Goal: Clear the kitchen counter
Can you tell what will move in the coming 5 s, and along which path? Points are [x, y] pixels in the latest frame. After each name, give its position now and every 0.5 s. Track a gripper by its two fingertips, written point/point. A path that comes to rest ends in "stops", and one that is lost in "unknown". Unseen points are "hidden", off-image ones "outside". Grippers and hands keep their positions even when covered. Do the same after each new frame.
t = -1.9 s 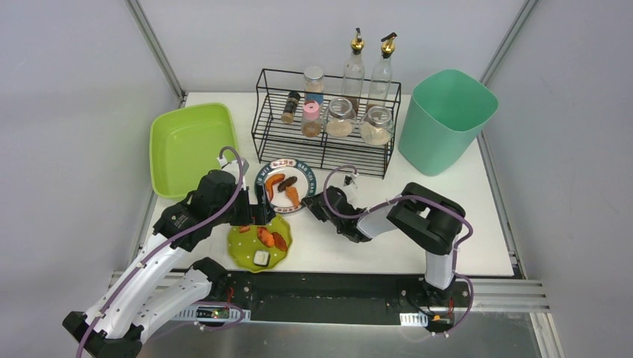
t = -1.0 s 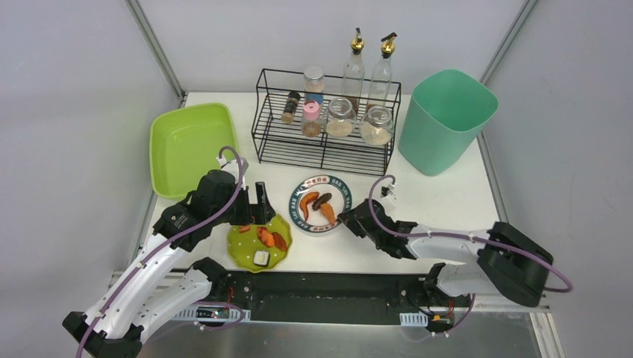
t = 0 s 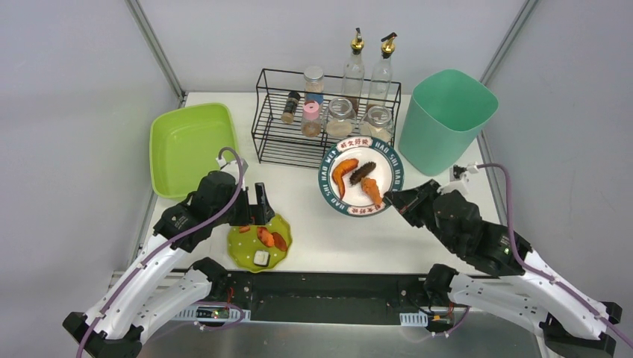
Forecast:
white plate with teal lettered rim: [361, 176] [379, 134] [418, 117] [457, 101] [490, 90] [489, 101] [472, 84] [472, 51] [426, 91] [379, 135] [336, 170]
orange toy shrimp: [342, 174] [361, 129] [401, 111] [442, 94] [476, 82] [471, 99] [439, 101] hidden hidden hidden hidden
dark brown toy sea cucumber: [362, 172] [374, 136] [413, 119] [453, 102] [486, 91] [480, 103] [442, 97] hidden hidden hidden hidden
orange toy fried drumstick: [372, 191] [370, 154] [405, 133] [440, 113] [471, 99] [470, 113] [443, 107] hidden hidden hidden hidden
robot's left gripper: [246, 212]/[273, 212] [245, 212]/[272, 212] [246, 213]/[273, 213] [247, 213]/[274, 214] [249, 214]/[275, 215] [250, 216]/[276, 217] [251, 216]/[277, 218] [252, 217]/[277, 218] [250, 214]/[277, 214] [262, 201]/[284, 198] [279, 191]/[293, 184]
robot's right gripper: [387, 193]/[388, 193] [403, 154]/[403, 154] [440, 126]/[440, 127] [478, 113]/[478, 114] [503, 113]/[503, 114] [505, 117]/[505, 117] [493, 93]/[493, 93] [493, 63]/[493, 63] [497, 77]/[497, 77] [411, 148]/[411, 148] [370, 171]/[371, 171]

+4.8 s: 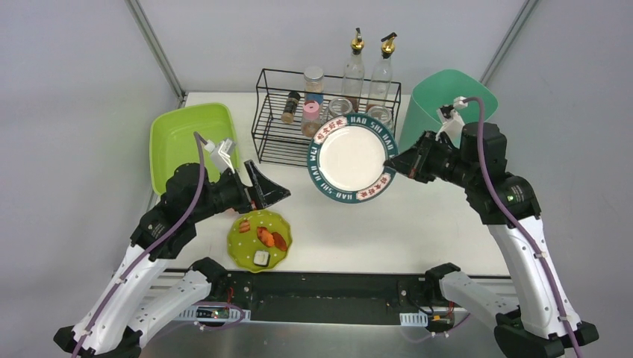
white plate with teal lettered rim: [353, 158] [318, 183] [310, 186] [307, 186] [291, 173] [265, 146] [232, 125] [184, 120] [179, 139] [180, 149] [185, 145]
robot's left gripper: [271, 195]/[289, 191] [285, 189]/[294, 180] [284, 189]/[288, 184] [287, 191]/[287, 191] [273, 183]/[273, 183] [252, 159]/[252, 158] [219, 125]/[219, 124] [179, 134]/[179, 133] [176, 150]/[176, 149] [179, 166]/[179, 165] [183, 157]/[183, 155]
robot's right gripper: [386, 163]/[387, 163] [354, 180]/[354, 180] [345, 180]/[345, 180] [342, 179]/[342, 179] [349, 171]/[367, 171] [354, 184]/[374, 184] [362, 195]/[380, 194] [363, 204]/[381, 202] [362, 216]/[378, 213] [363, 220]/[379, 216] [356, 220]/[373, 217]

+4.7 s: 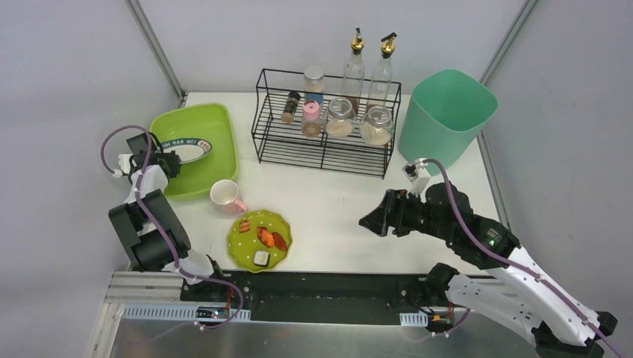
white plate with teal lettered rim: [181, 151] [188, 141] [191, 138] [193, 143] stops
green polka-dot plate: [259, 240] [259, 240] [259, 240] [259, 240] [259, 240] [259, 240] [259, 240] [259, 240] [261, 237] [279, 237] [304, 240]
striped toy bacon piece: [244, 226] [244, 226] [244, 226] [244, 226] [244, 226] [244, 226] [244, 226] [244, 226] [248, 221] [267, 220] [292, 222]
orange toy chicken wing: [265, 236] [265, 236] [265, 236] [265, 236] [265, 236] [265, 236] [265, 236] [265, 236] [267, 234] [285, 234] [310, 237]
reddish-brown toy meat slice: [280, 241] [280, 241] [280, 241] [280, 241] [280, 241] [280, 241] [280, 241] [280, 241] [281, 241] [298, 242] [323, 245]
white and black toy sushi: [261, 258] [261, 258] [261, 258] [261, 258] [261, 258] [261, 258] [261, 258] [261, 258] [261, 255] [278, 256] [302, 259]
robot's left gripper: [178, 161]/[178, 160] [186, 152]/[186, 145] [186, 149]/[188, 126] [188, 158]/[192, 134] [185, 152]/[192, 127] [217, 155]/[229, 134] [230, 177]/[246, 161] [231, 185]/[248, 171] [231, 187]/[248, 173] [236, 187]/[253, 174] [254, 194]/[269, 184]
robot's right gripper: [360, 221]/[376, 218] [354, 221]/[372, 218] [354, 222]/[371, 219] [357, 226]/[375, 223] [345, 230]/[362, 229] [315, 239]/[333, 238] [295, 234]/[309, 235] [285, 234]/[293, 235] [287, 234]/[288, 234] [307, 236]/[307, 236] [334, 239]/[334, 239]

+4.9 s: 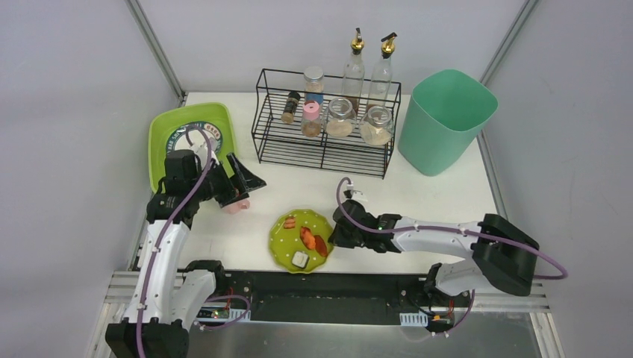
green polka-dot plate: [302, 240] [320, 236] [329, 235] [326, 233] [321, 227] [320, 225] [321, 222] [320, 221] [317, 218] stops
striped toy bacon piece: [290, 222] [309, 216] [318, 215] [314, 213] [308, 206] [306, 203] [306, 201] [305, 200] [301, 198] stops
orange toy chicken wing: [308, 237] [326, 233] [335, 233] [333, 231] [328, 225] [327, 222] [327, 221] [327, 218] [324, 214] stops
reddish-brown toy meat slice: [320, 245] [339, 243] [349, 243] [347, 241] [342, 235] [341, 233] [342, 231] [342, 228] [340, 223] stops
white and black toy sushi: [300, 259] [317, 255] [326, 255] [324, 253] [319, 248] [318, 246] [319, 244] [319, 243] stops
robot's left gripper: [250, 192]/[265, 181] [277, 215]/[295, 209] [282, 228]/[302, 222] [292, 229]/[309, 222] [295, 229]/[309, 222] [299, 230]/[305, 226] [301, 229]/[304, 226] stops
robot's right gripper: [330, 239]/[331, 239] [353, 237]/[353, 237] [359, 237]/[359, 237] [357, 235]/[357, 235] [353, 230]/[353, 230] [350, 226]/[350, 226] [351, 226]/[352, 226] [352, 223]/[354, 223] [350, 214]/[360, 217] [349, 212]/[362, 217] [345, 207]/[356, 213]

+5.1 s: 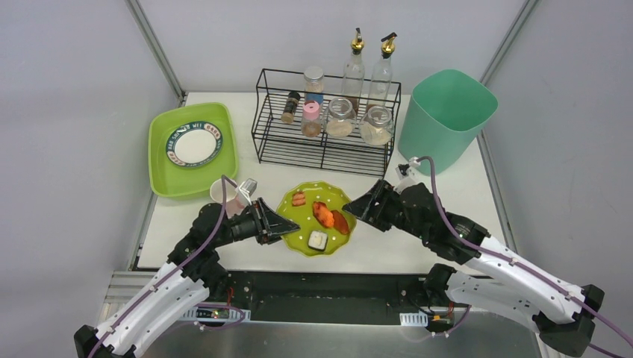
green polka-dot plate: [315, 219] [315, 221] [314, 221] [315, 221] [318, 222] [329, 216] [334, 198] [355, 154] [405, 103] [477, 89] [486, 100]
striped toy bacon piece: [299, 199] [298, 200] [297, 200] [299, 200] [303, 201] [316, 194] [324, 173] [351, 128] [410, 80] [488, 76] [494, 89]
orange toy chicken wing: [322, 215] [322, 217] [319, 219] [320, 219] [323, 220] [334, 214] [340, 197] [360, 155] [409, 105] [481, 92] [489, 98]
reddish-brown toy meat slice: [340, 222] [339, 224] [335, 225] [337, 228] [340, 229] [350, 226] [354, 210] [370, 171] [412, 123] [478, 105] [489, 109]
white and black toy sushi: [318, 240] [315, 244] [314, 243] [314, 244] [317, 244] [326, 238] [327, 220] [342, 174] [385, 114] [457, 89] [465, 98]
robot's right gripper: [344, 207]/[355, 213] [336, 210]/[342, 213] [330, 213]/[333, 215] [332, 216]/[335, 218] [336, 216]/[338, 218] [348, 211]/[350, 214] [355, 196]/[357, 199] [367, 158]/[369, 162] [424, 109]/[424, 115] [489, 105]/[485, 111] [500, 110]/[498, 117]

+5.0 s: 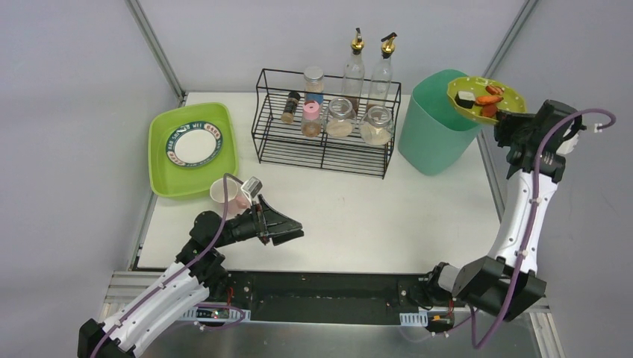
green polka-dot plate: [486, 101] [490, 85] [475, 95] [461, 100] [457, 103] hidden [466, 58] [443, 96] [390, 141] [346, 175] [322, 182]
striped toy bacon piece: [494, 90] [494, 73] [462, 85] [434, 104] hidden hidden hidden hidden hidden hidden hidden
orange toy chicken wing: [489, 99] [492, 83] [459, 89] [445, 103] hidden hidden hidden hidden hidden hidden hidden
reddish-brown toy meat slice: [489, 110] [494, 92] [466, 96] [447, 108] hidden hidden hidden hidden hidden hidden hidden
white and black toy sushi: [465, 99] [467, 89] [449, 102] [437, 115] hidden hidden hidden hidden hidden hidden hidden
robot's left gripper: [303, 230]/[301, 223] [305, 232]/[303, 226] [305, 234]/[304, 228] [306, 236]/[304, 229] [305, 236]/[303, 230] [305, 237]/[304, 231] [304, 238]/[305, 230] [303, 229]/[305, 222] [300, 219]/[303, 213] [302, 210]/[305, 203] [303, 208]/[305, 203]
robot's right gripper: [500, 111]/[498, 117] [505, 91]/[506, 98] [491, 95]/[495, 101] [472, 95]/[478, 99] [470, 93]/[477, 94] [476, 64]/[484, 63] [483, 49]/[492, 50] [462, 93]/[469, 94] [398, 143]/[402, 144] [364, 165]/[367, 166] [338, 169]/[342, 170]

